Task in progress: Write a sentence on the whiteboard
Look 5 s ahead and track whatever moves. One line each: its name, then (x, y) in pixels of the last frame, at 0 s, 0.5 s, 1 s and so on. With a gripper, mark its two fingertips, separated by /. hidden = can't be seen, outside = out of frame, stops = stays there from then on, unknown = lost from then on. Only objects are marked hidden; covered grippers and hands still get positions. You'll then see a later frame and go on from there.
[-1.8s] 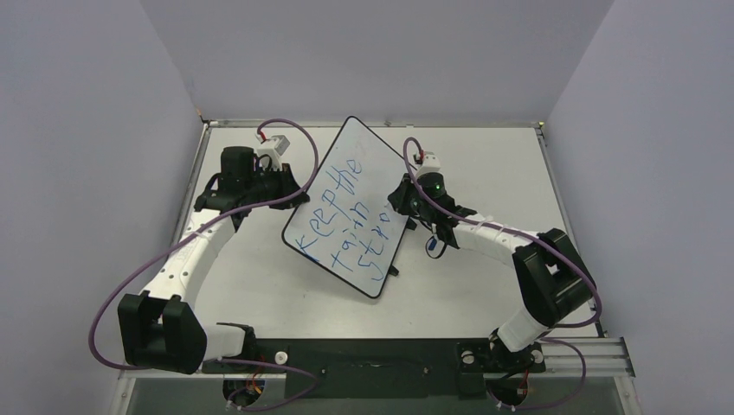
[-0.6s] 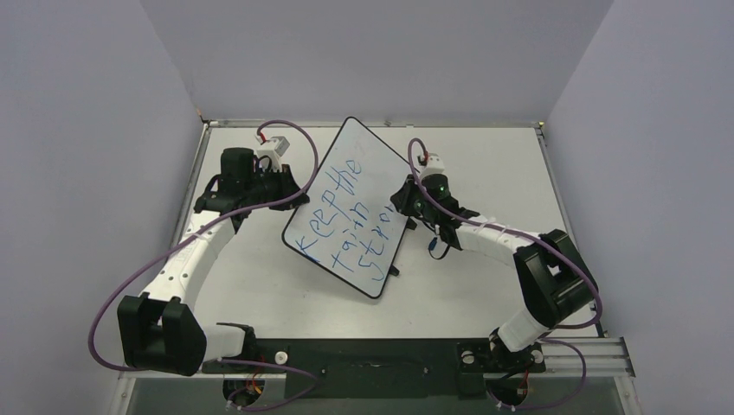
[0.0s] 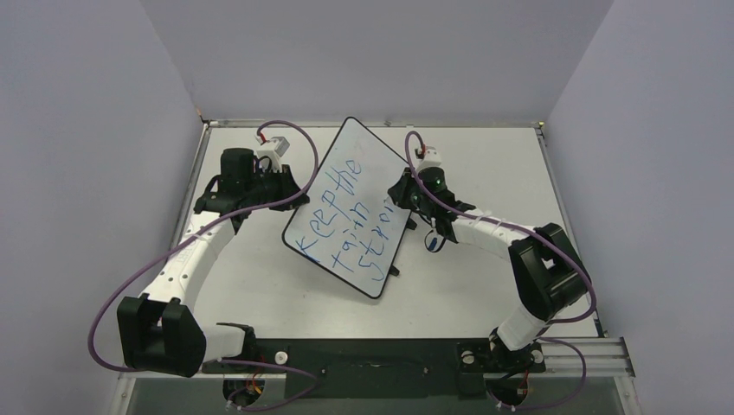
white marker pen: (393, 198) (397, 194) (404, 201) (412, 193) (412, 179) (405, 179) (403, 180) (405, 186) (404, 183) stops
robot's right gripper: (390, 192)/(392, 192) (395, 189)/(398, 189) (400, 196)/(402, 196) (409, 186)/(411, 187) (407, 171)/(409, 172) (401, 174)/(403, 174) (398, 174)/(400, 174) (400, 183)/(403, 184) (401, 177)/(403, 178) stops

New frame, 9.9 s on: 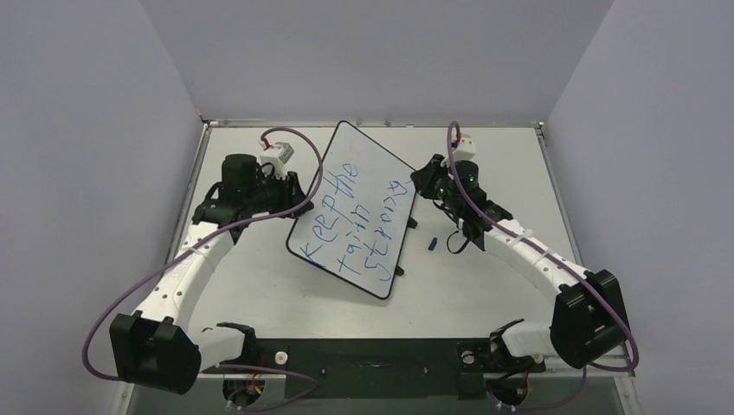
white marker pen: (417, 180) (432, 175) (451, 172) (499, 172) (529, 172) (528, 172) (526, 171) (525, 170) (521, 161) (495, 147) (439, 147)
blue marker cap: (432, 244) (432, 244) (432, 244) (432, 244) hidden hidden hidden hidden hidden (411, 217) (368, 217)
robot's left gripper: (302, 202)/(312, 204) (292, 189)/(307, 193) (323, 186)/(338, 193) (392, 224)/(403, 231) (435, 230)/(446, 237) (428, 243)/(439, 251) (425, 240)/(434, 247) (432, 243)/(434, 245) (438, 244)/(441, 246) (401, 213)/(404, 215) (343, 199)/(346, 201)
robot's right gripper: (413, 175)/(416, 175) (428, 171)/(431, 171) (445, 165)/(448, 165) (507, 165)/(510, 166) (529, 165)/(532, 167) (529, 165)/(532, 167) (526, 164)/(529, 166) (525, 164)/(528, 166) (528, 156)/(531, 158) (492, 136)/(495, 137) (426, 140)/(428, 140)

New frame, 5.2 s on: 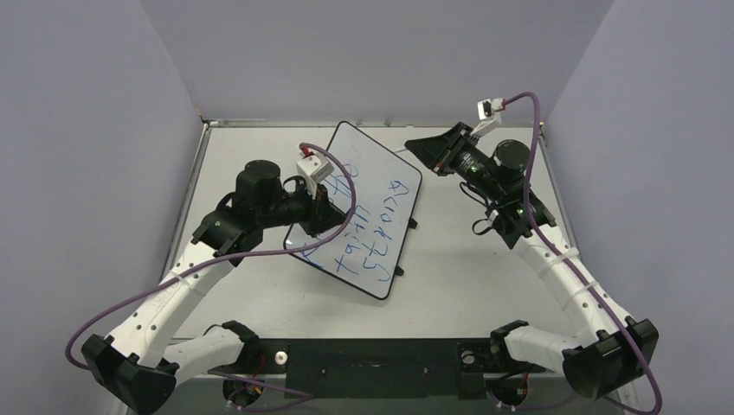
white marker pen: (413, 147) (388, 177) (379, 196) (374, 204) (371, 207) (369, 207) (369, 207) (364, 212) (358, 217) (350, 212) (341, 207)
blue marker cap: (347, 217) (351, 220) (351, 219) (352, 220) (352, 222) (351, 222) (351, 223) (348, 225) (346, 227) (344, 213) (342, 199)
robot's left gripper: (344, 214)/(346, 216) (346, 223)/(348, 226) (345, 220)/(347, 223) (346, 222)/(347, 225) (346, 222)/(347, 225) (345, 223)/(347, 226) (345, 223)/(346, 226) (345, 224)/(347, 227) (343, 229)/(344, 232) (337, 233)/(338, 236) (328, 234)/(330, 237)
robot's right gripper: (407, 143)/(408, 144) (380, 177)/(381, 176) (375, 193)/(377, 192) (369, 202)/(370, 201) (366, 204)/(367, 203) (364, 205)/(366, 204) (365, 205)/(366, 204) (357, 213)/(359, 212) (350, 219)/(351, 218) (338, 223)/(339, 222) (325, 223)/(327, 223)

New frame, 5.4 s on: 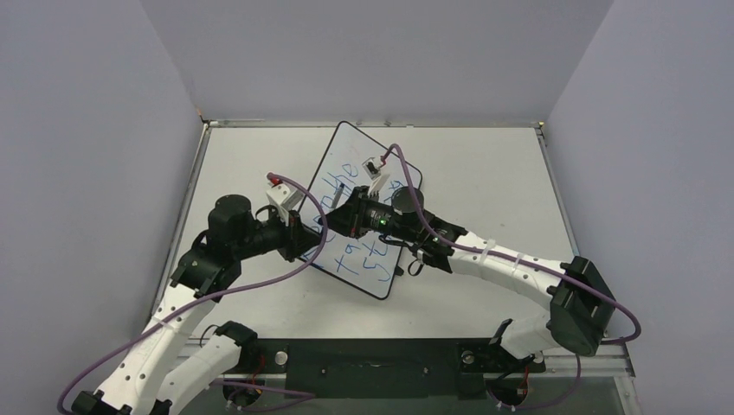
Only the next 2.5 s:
white marker pen: (335, 203) (334, 203) (381, 213) (437, 228) (446, 249) (439, 248)
blue marker cap: (341, 188) (339, 188) (376, 229) (436, 244) (448, 264) (443, 265)
robot's left gripper: (320, 233)/(323, 236) (314, 217)/(326, 228) (313, 199)/(326, 212) (307, 192)/(322, 204) stops
robot's right gripper: (318, 223)/(320, 222) (316, 224)/(318, 224) (367, 214)/(369, 214) (436, 231)/(439, 231) (447, 252)/(451, 252) (440, 245)/(471, 246)

